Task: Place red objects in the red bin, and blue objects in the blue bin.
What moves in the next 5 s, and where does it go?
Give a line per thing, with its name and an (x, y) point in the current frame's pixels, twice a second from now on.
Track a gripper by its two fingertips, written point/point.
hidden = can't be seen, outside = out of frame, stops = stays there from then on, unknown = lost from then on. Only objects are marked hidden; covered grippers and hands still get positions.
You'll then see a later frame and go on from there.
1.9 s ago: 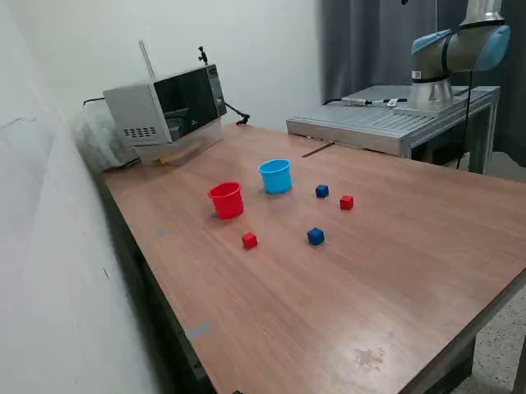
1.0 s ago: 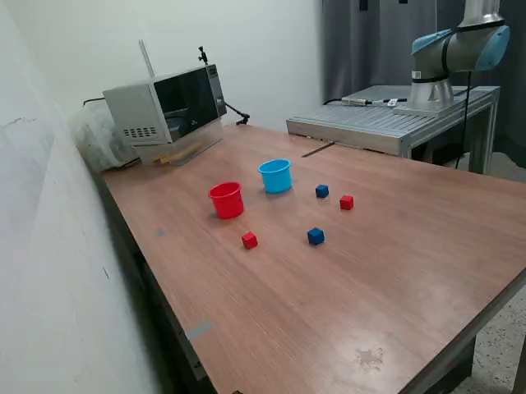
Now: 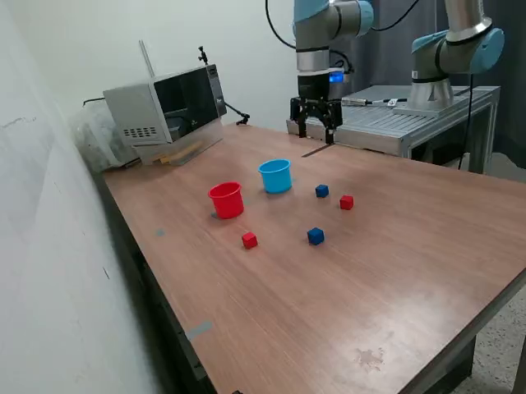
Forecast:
blue cube: (322, 191) (322, 191) (322, 191) (322, 191) (322, 191) (322, 191) (322, 191) (323, 191) (319, 175) (310, 147) (299, 142)
gripper: (305, 137)/(330, 142) (306, 149)/(331, 154) (308, 158)/(333, 164) (307, 168)/(331, 173) (311, 175)/(336, 180) (312, 181)/(337, 186) (312, 185)/(336, 191) (325, 193)/(325, 193) (321, 183)/(321, 183) (314, 139)/(314, 139) (285, 141)/(285, 141)

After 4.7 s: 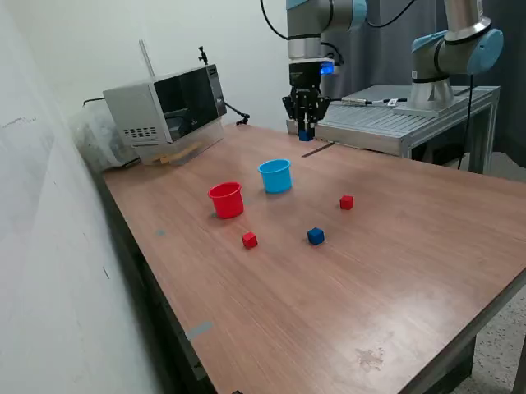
blue cube: (306, 135) (295, 147) (285, 160) hidden hidden hidden hidden hidden hidden hidden hidden
gripper: (306, 137)/(306, 137) (280, 145)/(280, 145) (279, 149)/(279, 149) (268, 136)/(287, 140) (303, 88)/(333, 88) (332, 68)/(371, 64) (306, 115)/(343, 114) (297, 178)/(328, 183) (300, 209)/(330, 218) (304, 220)/(333, 230) (303, 226)/(332, 236)

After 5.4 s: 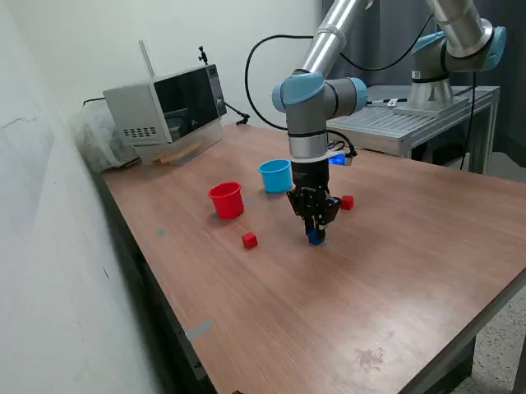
blue cube: (316, 236) (308, 204) (307, 144) (273, 136) (276, 148) (282, 163) hidden hidden hidden hidden hidden
gripper: (316, 237)/(316, 237) (308, 205)/(308, 205) (307, 145)/(307, 145) (273, 137)/(273, 137) (275, 142)/(275, 142) (278, 146)/(278, 146) (274, 131)/(289, 137) (323, 100)/(356, 101) (351, 123)/(391, 121) (341, 177)/(376, 178) (342, 193)/(375, 196)

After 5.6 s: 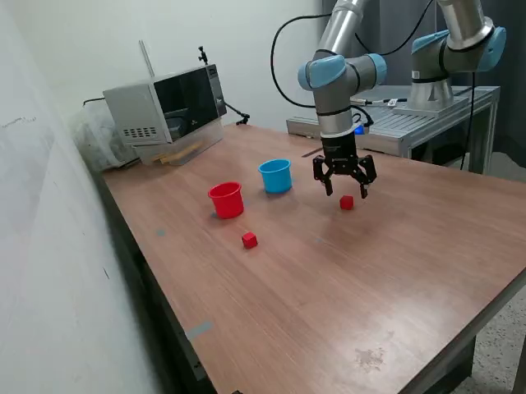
red cube: (347, 203) (347, 203) (344, 201) (338, 142) (306, 126) (235, 149) (224, 166) hidden hidden hidden hidden
gripper: (332, 195)/(364, 198) (342, 201)/(354, 202) (347, 203)/(347, 203) (341, 146)/(341, 146) (305, 132)/(305, 132) (233, 156)/(233, 156) (225, 173)/(225, 173) (217, 167)/(228, 171) (224, 132)/(243, 137) (249, 94)/(275, 95) (270, 97)/(301, 93)

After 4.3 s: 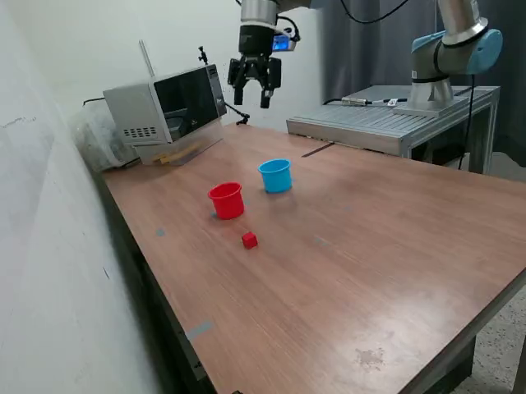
red cube: (249, 240) (249, 240) (249, 240) (249, 240) (249, 240) (249, 240) (249, 240) (249, 240) (249, 230) (242, 184) (230, 157)
gripper: (240, 105)/(265, 108) (264, 89)/(293, 86) (258, 141)/(286, 140) (245, 201)/(269, 209) (244, 219)/(267, 229) (241, 226)/(265, 237) (240, 230)/(262, 241) (246, 238)/(254, 242) (248, 238)/(248, 238) (243, 183)/(243, 183) (229, 156)/(229, 156)

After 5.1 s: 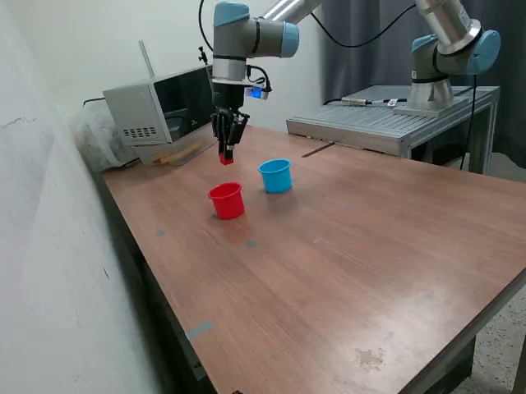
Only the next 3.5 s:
red cube: (226, 158) (228, 178) hidden hidden hidden hidden hidden hidden
gripper: (226, 158)/(226, 158) (227, 181)/(227, 181) (223, 185)/(223, 185) (227, 150)/(243, 158) (287, 60)/(311, 59) (351, 7)/(382, 1) (404, 9)/(440, 3) (418, 9)/(454, 4)

